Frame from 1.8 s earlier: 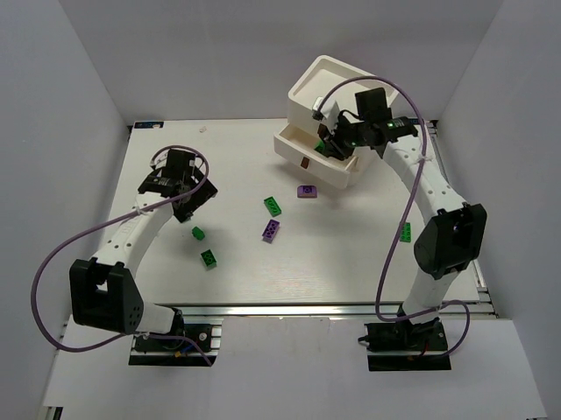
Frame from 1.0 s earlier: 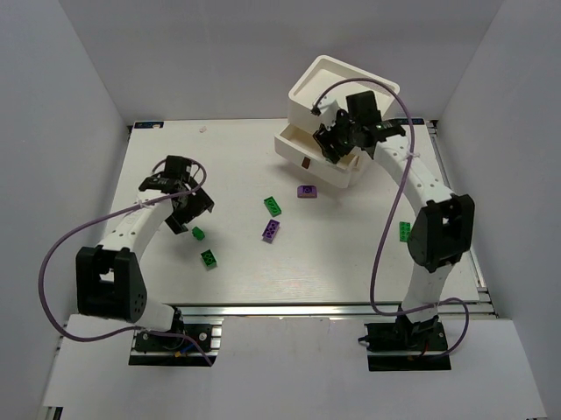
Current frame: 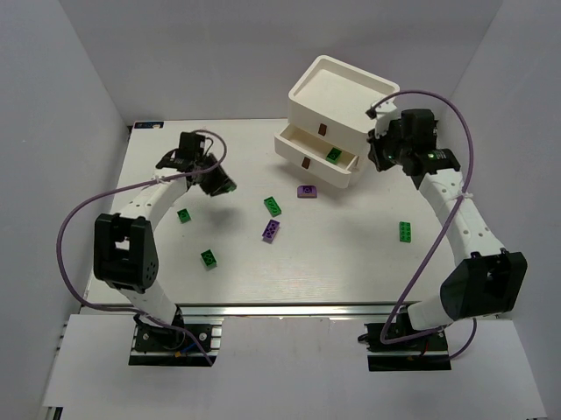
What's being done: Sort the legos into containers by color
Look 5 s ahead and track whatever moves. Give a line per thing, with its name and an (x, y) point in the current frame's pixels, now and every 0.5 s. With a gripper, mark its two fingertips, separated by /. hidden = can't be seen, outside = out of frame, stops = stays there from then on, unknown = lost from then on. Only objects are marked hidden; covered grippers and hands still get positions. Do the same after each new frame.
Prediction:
small green lego brick: (231, 187) (259, 173) (288, 159) (306, 150) stops
flat green lego plate: (405, 232) (405, 232) (405, 232) (405, 232) (404, 232) (399, 232) (363, 175) hidden hidden hidden hidden
green lego brick: (209, 259) (209, 259) (209, 259) (209, 259) (209, 259) (209, 259) (209, 259) (209, 259) (209, 259) (211, 253) (226, 222)
robot's left gripper: (230, 189)/(235, 185) (285, 138)/(289, 132) (298, 138)/(306, 124) (294, 127)/(302, 117) (234, 152)/(254, 139) (194, 216)/(218, 201) (188, 250)/(212, 234) (187, 258)/(211, 242) (189, 257)/(212, 242) (202, 261)/(218, 254) (223, 207)/(232, 202)
robot's right gripper: (370, 155)/(370, 155) (394, 186)/(401, 184) (395, 198)/(415, 193) (396, 216)/(414, 211) (398, 230)/(415, 226) (400, 231)/(409, 230) (367, 178)/(373, 172) (324, 148)/(330, 141) (319, 149)/(331, 136) (323, 130)/(335, 120) (330, 143)/(332, 141)

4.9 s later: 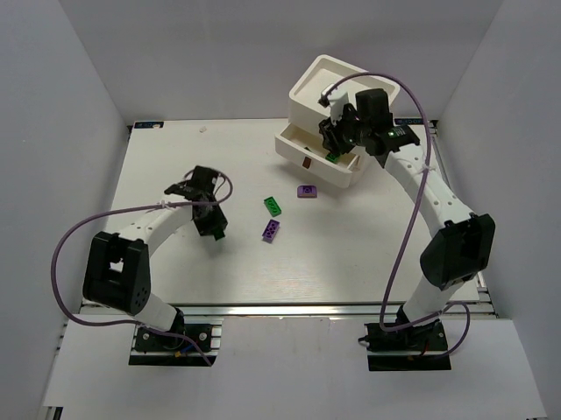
green lego brick: (218, 233) (264, 165) (300, 139) (322, 144) (322, 144) (322, 144) (322, 144) (322, 144) hidden hidden hidden
long green lego brick: (273, 206) (273, 206) (273, 206) (273, 206) (273, 206) (269, 204) (264, 201) (266, 179) hidden (323, 152) hidden
robot's left gripper: (214, 233)/(223, 228) (269, 131)/(276, 125) (295, 130)/(301, 123) (295, 120)/(304, 111) (201, 137)/(215, 126) (181, 202)/(198, 189) (175, 216)/(194, 203) (178, 223)/(196, 211) (183, 223)/(200, 211) (185, 227)/(201, 214) (187, 226)/(197, 218)
robot's right gripper: (324, 144)/(333, 136) (333, 147)/(333, 147) (332, 147)/(333, 146) (319, 160)/(325, 152) (277, 206)/(285, 195) (267, 208)/(281, 198) (263, 203)/(266, 201) (270, 176)/(274, 173) (310, 133)/(315, 129) (312, 145)/(326, 130) (301, 153)/(313, 134)

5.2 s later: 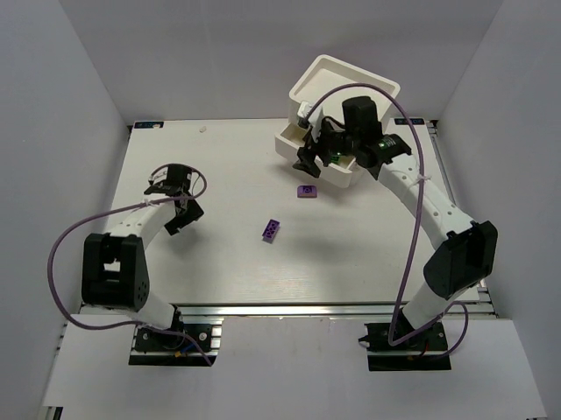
small green lego brick: hidden (185, 215) (203, 201) (271, 133) (295, 131) (304, 136) (305, 134) (307, 130) hidden hidden hidden
white drawer with brown tab: (317, 155) (317, 155) (317, 155) (317, 155) (317, 155) (317, 155) (319, 153) (325, 148) (330, 145) stops
robot's left gripper: (177, 230)/(194, 220) (176, 215)/(190, 209) (198, 197)/(206, 193) (270, 126)/(275, 121) (290, 128)/(298, 120) (285, 114)/(285, 114) (235, 180)/(251, 171) (242, 184)/(256, 175) (256, 172)/(268, 163) (290, 156)/(295, 150) (314, 160)/(321, 153)
robot's right gripper: (293, 165)/(303, 140) (299, 179)/(308, 157) (304, 172)/(313, 154) (320, 153)/(323, 150) (323, 153)/(331, 145) (322, 162)/(324, 160) (316, 175)/(316, 175) (325, 161)/(325, 161) (328, 150)/(328, 150) (316, 145)/(330, 123) (331, 117)/(350, 97)

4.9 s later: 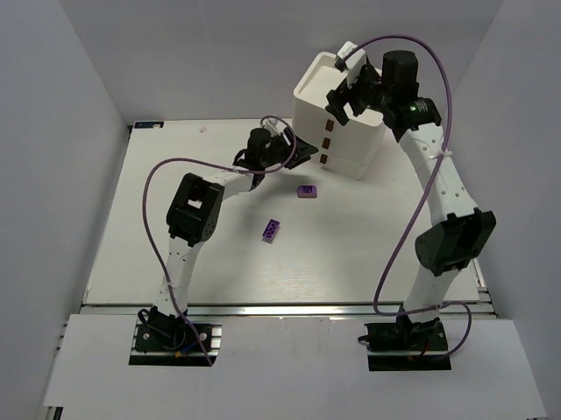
white drawer cabinet: (345, 115) (345, 115) (344, 117) (343, 123) (340, 128) stops
white drawer with brown tab: (330, 145) (330, 145) (329, 147) (327, 152) (325, 158) stops
white drawer with brown tab: (327, 160) (327, 160) (326, 162) (324, 167) (322, 172) stops
robot's left gripper: (310, 157)/(317, 150) (313, 160)/(321, 153) (310, 166)/(318, 159) (302, 176)/(313, 173) (308, 171)/(319, 173) (318, 174)/(323, 176) (317, 173)/(317, 173) (307, 180)/(308, 180) (309, 163)/(322, 167) (313, 173)/(320, 176) (317, 175)/(317, 175)
robot's right gripper: (327, 107)/(346, 84) (338, 121)/(351, 108) (339, 119)/(342, 115) (336, 124)/(339, 121) (333, 132)/(337, 127) stops

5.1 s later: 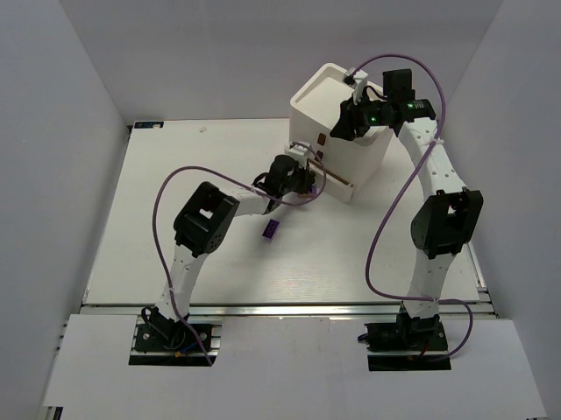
rounded purple lego brick: (307, 192) (302, 199) (292, 207) stops
white drawer with brown tab: (320, 176) (315, 181) (308, 187) (313, 181) stops
robot's left gripper: (313, 179)/(313, 179) (301, 189)/(301, 189) (290, 198)/(290, 198) (300, 187)/(300, 187) (296, 191)/(296, 191) (288, 184)/(302, 189) (267, 181)/(272, 181) (228, 201)/(252, 193) (217, 212)/(241, 204) stops
robot's right gripper: (330, 135)/(336, 129) (330, 135)/(336, 129) (327, 137)/(333, 131) (325, 139)/(334, 129) (326, 141)/(335, 129) (328, 142)/(343, 125) (332, 159)/(336, 137) (308, 223)/(293, 202) (287, 216)/(282, 199) (290, 217)/(299, 199) (290, 214)/(297, 203)

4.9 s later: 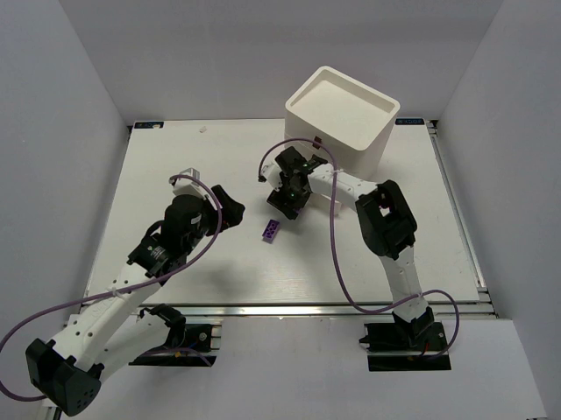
rounded purple lego brick: (292, 207) hidden hidden (322, 182) (322, 183) (322, 183) (322, 183) (322, 183) (322, 183) (325, 184) hidden
long purple lego brick: (271, 230) (271, 230) (271, 230) (271, 230) (271, 232) (272, 229) hidden (309, 158) (312, 168) hidden hidden
robot's left gripper: (217, 214)/(242, 205) (219, 216)/(244, 208) (231, 221)/(256, 216) (239, 227)/(264, 224) (256, 224)/(279, 227) (269, 226)/(278, 228) (291, 184)/(300, 183) (305, 154)/(312, 148) (303, 158)/(312, 148) (300, 167)/(310, 155) (243, 162)/(254, 152)
robot's right gripper: (290, 217)/(299, 201) (288, 207)/(292, 199) (309, 172)/(315, 164) (315, 177)/(324, 162) (298, 175)/(308, 158) (301, 154)/(315, 135) (322, 138)/(324, 136) (335, 134)/(338, 132) (336, 135)/(342, 131) (330, 146)/(333, 142) (317, 200)/(317, 200)

